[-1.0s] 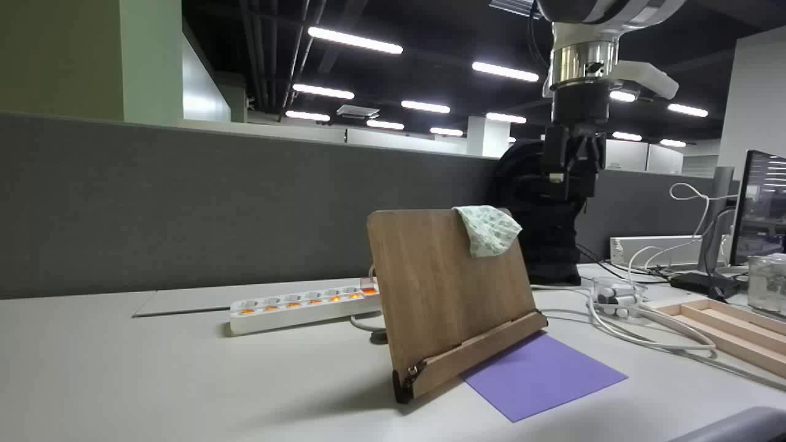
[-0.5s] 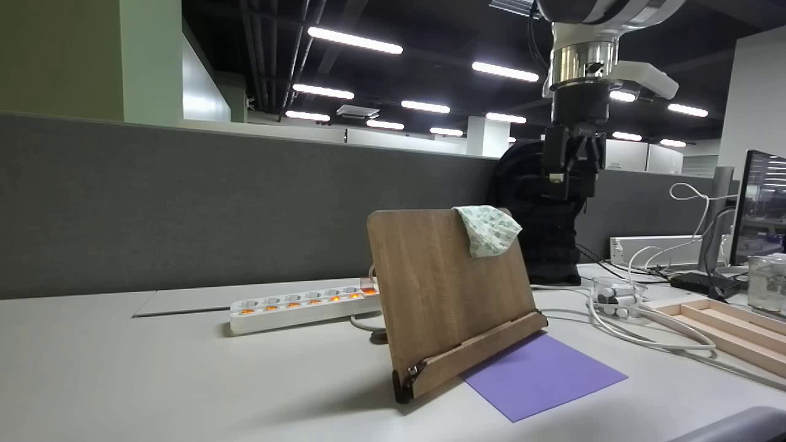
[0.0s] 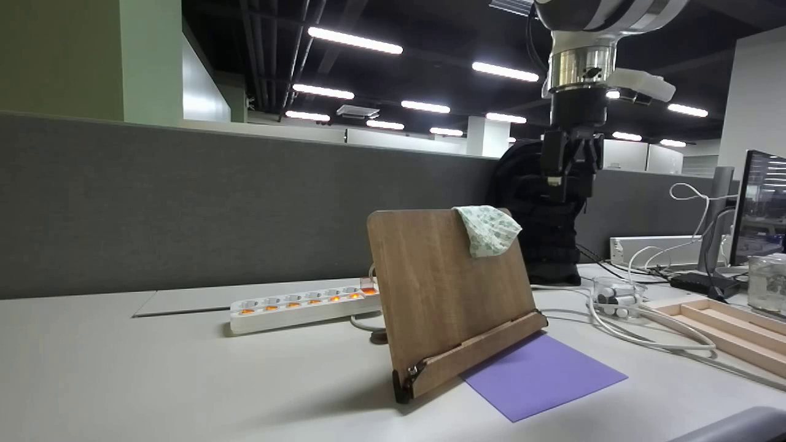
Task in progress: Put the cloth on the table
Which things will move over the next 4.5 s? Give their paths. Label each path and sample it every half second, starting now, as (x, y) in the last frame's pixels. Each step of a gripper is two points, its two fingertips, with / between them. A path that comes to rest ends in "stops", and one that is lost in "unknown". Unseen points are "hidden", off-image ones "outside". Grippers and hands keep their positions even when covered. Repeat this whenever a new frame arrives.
green patterned cloth: (489, 230) (489, 230) (489, 230) (489, 230) (501, 230) (539, 253) (595, 300) (651, 347) (669, 364) (669, 365)
black robot gripper: (555, 203)/(585, 198) (532, 213)/(555, 208) (508, 223)/(525, 218) (505, 228)/(515, 223) (526, 225)/(529, 222) (569, 240)/(573, 238) (623, 279)/(629, 278) (677, 318)/(685, 317) (666, 317)/(681, 314) (619, 275)/(646, 264)

